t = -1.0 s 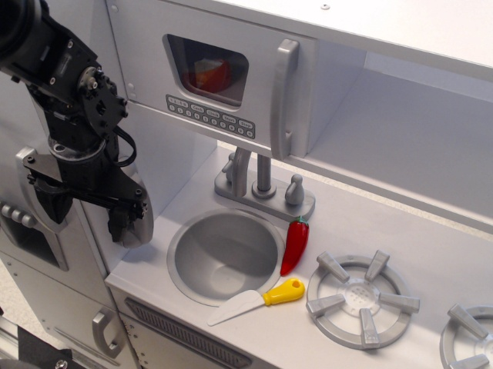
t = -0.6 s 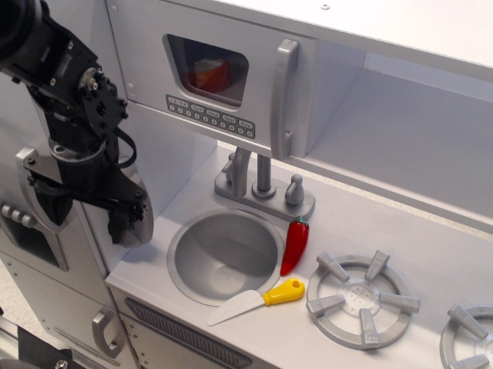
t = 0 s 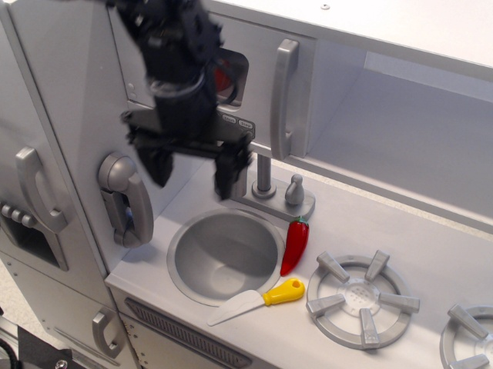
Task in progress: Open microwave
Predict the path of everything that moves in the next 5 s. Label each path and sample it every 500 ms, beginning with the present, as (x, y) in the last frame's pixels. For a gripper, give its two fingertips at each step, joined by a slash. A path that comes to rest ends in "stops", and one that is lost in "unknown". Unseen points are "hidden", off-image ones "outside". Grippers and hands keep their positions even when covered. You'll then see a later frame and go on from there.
microwave door: (214, 77) (214, 77) (214, 77) (214, 77) (211, 79) (205, 85) (198, 91) (198, 91) (198, 91) (187, 98) (169, 110)
black robot gripper: (161, 186)/(224, 199) (223, 137)/(287, 148) (238, 127)/(287, 135) (253, 117)/(287, 122) (243, 119)/(274, 125) (192, 139)/(241, 153) (142, 160)/(208, 181) (240, 151)/(314, 165) (327, 122)/(404, 130) (274, 99)/(345, 108) (206, 115)/(270, 133)

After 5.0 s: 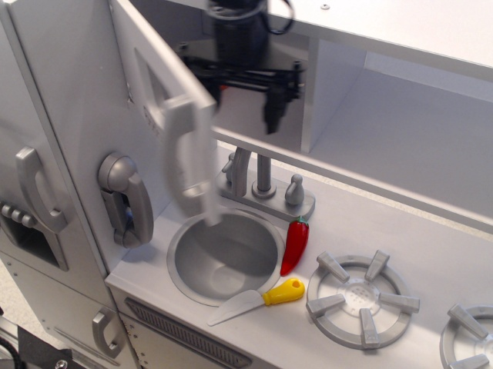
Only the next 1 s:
microwave door: (169, 110) (84, 128) (63, 131)
black robot gripper: (206, 115)/(270, 133) (110, 135)/(172, 149) (84, 81)/(147, 90)

